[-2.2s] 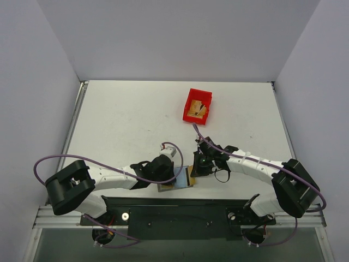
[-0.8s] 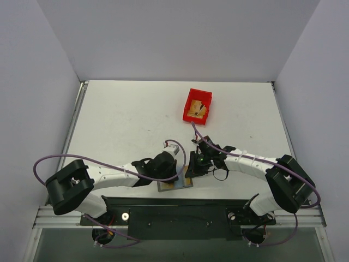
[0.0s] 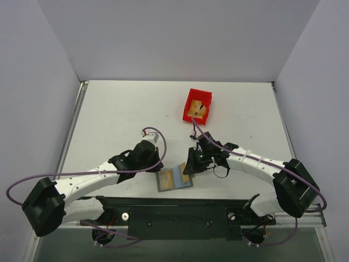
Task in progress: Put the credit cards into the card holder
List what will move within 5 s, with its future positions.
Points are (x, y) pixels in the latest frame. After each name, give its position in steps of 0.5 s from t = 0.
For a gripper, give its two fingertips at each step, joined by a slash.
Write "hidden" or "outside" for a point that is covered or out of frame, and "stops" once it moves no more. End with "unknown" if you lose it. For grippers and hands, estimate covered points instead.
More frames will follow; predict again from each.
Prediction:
grey card holder: (174, 179) (174, 179) (171, 180) (172, 180) (172, 179) (178, 174) (183, 171) (185, 171) (187, 172) (189, 173) (189, 174)
gold card with black stripe: (184, 172) (176, 173) (173, 177) (173, 177) (173, 176) (177, 171) (181, 168) (184, 169) (186, 169) (189, 171) (190, 172)
robot's left gripper: (162, 165)/(162, 165) (155, 165)/(155, 165) (153, 164)/(153, 164) (152, 175)/(152, 175) (152, 183)/(152, 183) (160, 180)/(160, 180) (167, 175)/(167, 175) (169, 174)/(169, 174) (170, 173)/(170, 173) stops
robot's right gripper: (184, 173)/(184, 173) (177, 174)/(177, 174) (173, 178)/(173, 178) (173, 178)/(173, 178) (174, 177)/(174, 177) (177, 172)/(177, 172) (182, 169)/(182, 169) (184, 170)/(184, 170) (186, 171)/(186, 171) (188, 173)/(188, 173) (190, 174)/(190, 174)

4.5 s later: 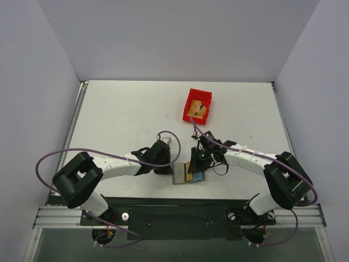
robot's right gripper: (189, 173)/(189, 173) (190, 174)/(190, 174) (192, 175)/(192, 175) (192, 175)/(192, 175) (187, 174)/(187, 174) (190, 174)/(190, 174) (189, 174)/(189, 174) (185, 174)/(185, 174) (187, 171)/(190, 171) (196, 171)/(197, 171) (196, 173)/(196, 173)

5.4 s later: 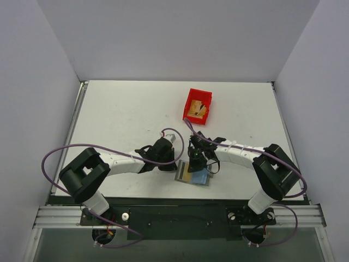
robot's left gripper: (176, 169)/(176, 169) (176, 169)/(176, 169) (176, 169)/(176, 169) (176, 169)/(176, 169) (176, 168)/(176, 168) (176, 168)/(176, 168) (178, 169)/(178, 169) (167, 172)/(167, 172) (155, 173)/(155, 173) (153, 168)/(153, 168) (179, 154)/(179, 154)
robot's right gripper: (189, 171)/(189, 171) (192, 165)/(197, 165) (206, 168)/(218, 169) (212, 173)/(218, 173) (215, 175)/(215, 175) (206, 164)/(206, 164) (181, 162)/(181, 162) (175, 165)/(175, 165) (170, 168)/(174, 169) (169, 155)/(176, 156) (200, 164)/(205, 165)

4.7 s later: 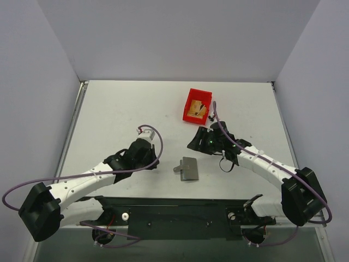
grey card holder: (189, 169) (189, 169) (189, 169) (189, 169) (189, 169) (189, 169) (189, 169) (190, 169) (191, 168) (195, 164) (218, 151)
robot's left gripper: (158, 162)/(158, 162) (192, 165)/(192, 165) (185, 171)/(185, 171) (178, 175)/(178, 175) (180, 172)/(180, 172) (190, 162)/(190, 162) (185, 167)/(185, 167) (184, 169)/(184, 169) (185, 169)/(185, 169) (174, 165)/(174, 165) (163, 157)/(163, 157)
robot's right gripper: (188, 147)/(194, 149) (204, 166)/(209, 168) (206, 164)/(212, 166) (199, 165)/(206, 167) (194, 164)/(199, 167) (194, 164)/(199, 167) (195, 164)/(200, 167) (195, 165)/(200, 167) (192, 169)/(195, 170) (197, 164)/(197, 164) (222, 154)/(223, 154)

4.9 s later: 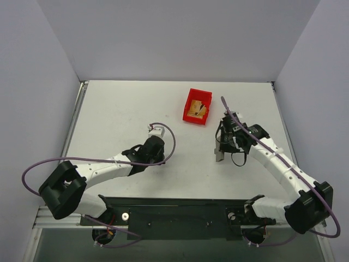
grey card holder: (219, 150) (209, 156) (198, 162) (189, 166) stops
robot's left gripper: (163, 157)/(163, 157) (161, 159)/(161, 159) (155, 161)/(155, 161) (155, 160)/(155, 160) (184, 155)/(184, 155) (189, 163)/(189, 163) (187, 168)/(187, 168) stops
robot's right gripper: (221, 150)/(222, 150) (216, 163)/(217, 163) (192, 164)/(197, 162) (200, 152)/(205, 152) (210, 156)/(213, 157) (208, 158)/(210, 158) (207, 159)/(208, 159) (204, 159)/(205, 160) (199, 162)/(200, 162) (194, 165)/(195, 166) (192, 165)/(193, 166)

